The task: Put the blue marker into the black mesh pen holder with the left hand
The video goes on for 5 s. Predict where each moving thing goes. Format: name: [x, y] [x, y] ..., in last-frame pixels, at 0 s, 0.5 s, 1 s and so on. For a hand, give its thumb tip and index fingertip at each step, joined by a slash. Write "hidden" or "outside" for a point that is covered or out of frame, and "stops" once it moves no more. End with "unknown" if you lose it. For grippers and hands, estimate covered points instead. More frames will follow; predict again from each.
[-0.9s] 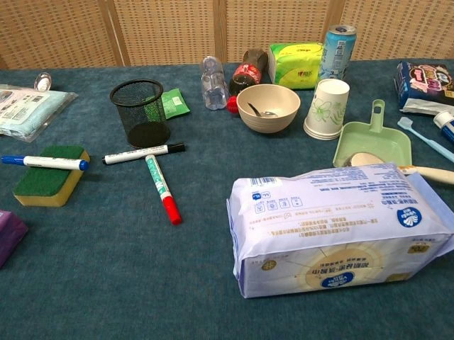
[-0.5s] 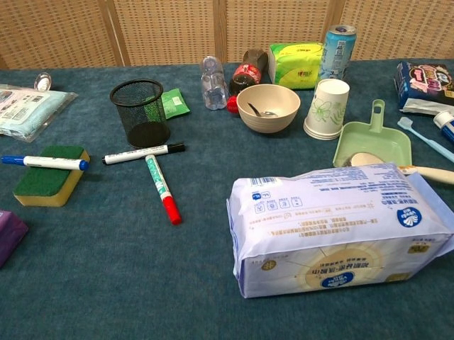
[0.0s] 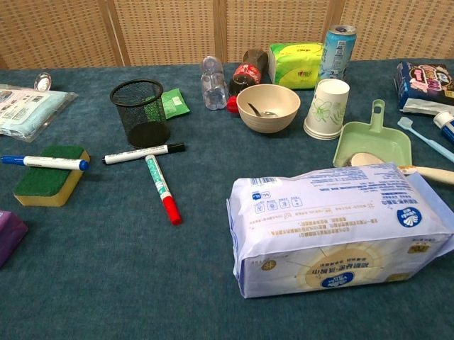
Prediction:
blue-capped white marker: [45, 163] [45, 163] [45, 163] [45, 163] [45, 163] [45, 164] [46, 164] [35, 147] [23, 76] [34, 21] [79, 26]
left robot hand: outside [0, 150]/[5, 116] [15, 163]/[30, 132] [29, 171]/[48, 144] [38, 170]/[51, 150] [44, 171]/[52, 156] [47, 172]/[54, 158] [40, 155]/[46, 141] [20, 81]/[28, 67] [25, 22]/[33, 10] [67, 23]/[77, 16]

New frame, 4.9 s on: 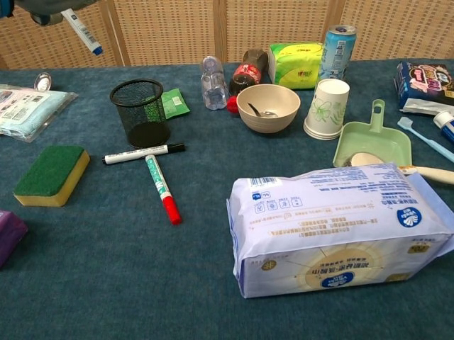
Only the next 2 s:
blue-capped white marker: [74, 21] [99, 50] [133, 96] [139, 105] [138, 106]
left robot hand: [61, 18]/[71, 10] [92, 46]/[100, 38] [109, 58]/[132, 45] [88, 36]/[103, 9] outside

